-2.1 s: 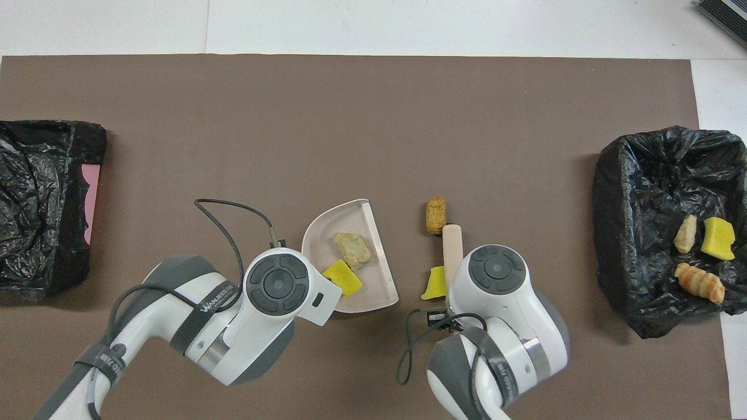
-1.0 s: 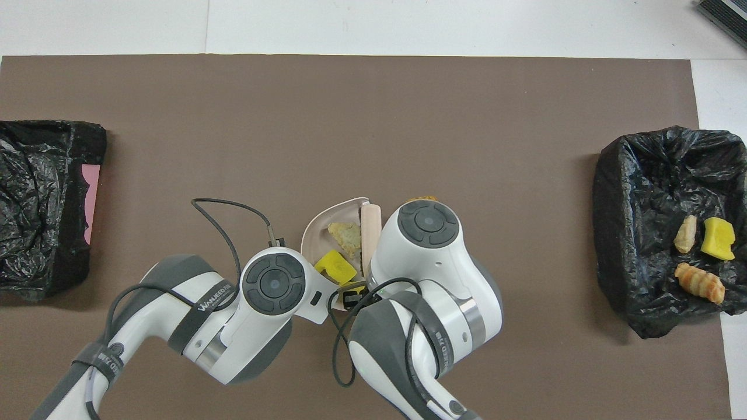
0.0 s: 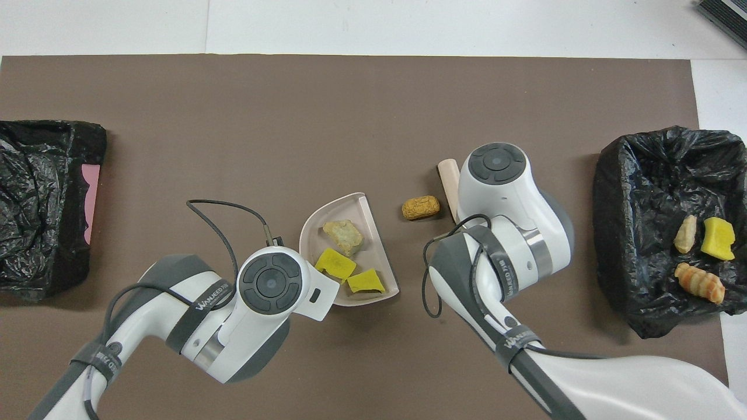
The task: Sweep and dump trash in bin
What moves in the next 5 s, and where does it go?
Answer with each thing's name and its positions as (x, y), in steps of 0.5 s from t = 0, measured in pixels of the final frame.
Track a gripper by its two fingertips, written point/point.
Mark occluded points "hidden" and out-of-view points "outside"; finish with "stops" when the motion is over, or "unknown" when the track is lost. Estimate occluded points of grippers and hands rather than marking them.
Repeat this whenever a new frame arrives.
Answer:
beige dustpan: (333, 254) (331, 253) (327, 251) (311, 243) (239, 225) (115, 207) (41, 196) hidden hidden hidden hidden
beige hand brush: (466, 232) (420, 259) (394, 269) (425, 258) (408, 275) (372, 308) (351, 331) (351, 335) hidden (351, 335) (351, 335)
brown nugget: (420, 207) (379, 221) (325, 224) (309, 215) (245, 195) (115, 178) (37, 168) hidden hidden (6, 181) (6, 181)
pale food chunk: (343, 236) (340, 236) (324, 249) (307, 240) (239, 221) (114, 207) (40, 198) hidden hidden hidden hidden
yellow sponge block: (335, 264) (334, 263) (334, 274) (322, 264) (251, 251) (130, 238) (57, 230) hidden hidden hidden hidden
yellow sponge wedge: (365, 281) (364, 279) (364, 281) (358, 267) (290, 255) (174, 235) (62, 220) (5, 225) (2, 243) hidden (1, 260)
robot's left gripper: (288, 279)/(284, 265) (288, 279)/(283, 265) (285, 278)/(280, 264) (266, 266)/(262, 252) (190, 246)/(187, 230) (49, 233)/(45, 216) outside outside outside outside outside
robot's right gripper: (481, 255)/(469, 258) (437, 280)/(427, 286) (405, 295)/(395, 301) (445, 280)/(434, 285) (418, 305)/(406, 307) (374, 351)/(361, 353) (363, 362)/(351, 363) (370, 365)/(336, 367) (397, 331)/(348, 331) (479, 261)/(425, 268) (585, 200)/(530, 210)

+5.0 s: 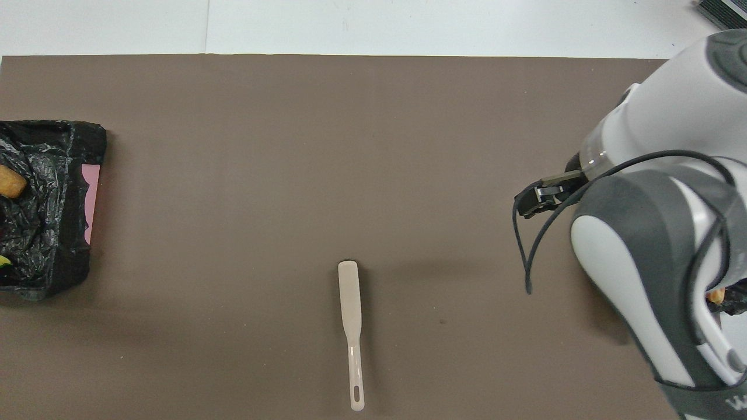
beige dustpan: hidden (0, 203) (74, 191) (171, 174) (263, 163) (317, 156) (337, 163) (341, 168) stops
robot's left gripper: outside outside outside (139, 223)/(122, 214) (255, 204)/(238, 200) (316, 190)/(301, 188) (340, 195)/(325, 194) (345, 198)/(328, 197) (351, 192)/(308, 191) (261, 176)/(208, 173) (138, 185)/(76, 176)
robot's right gripper: (580, 202)/(525, 212) (667, 189)/(609, 190) (700, 198)/(636, 196) stops

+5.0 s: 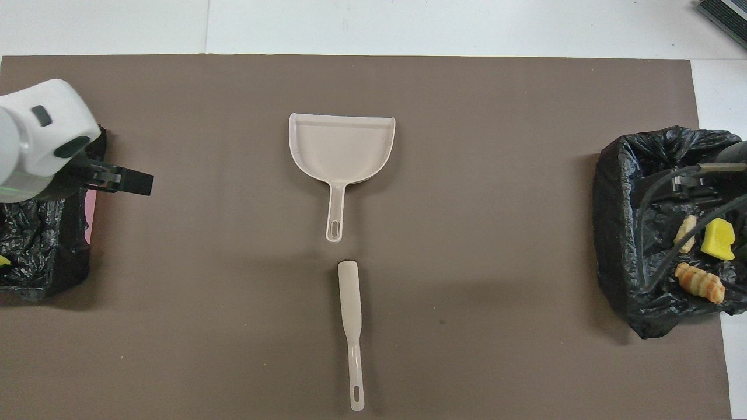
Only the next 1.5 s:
robot's left gripper: (143, 185)/(82, 175) (49, 207)/outside (32, 211)/outside (33, 220)/outside

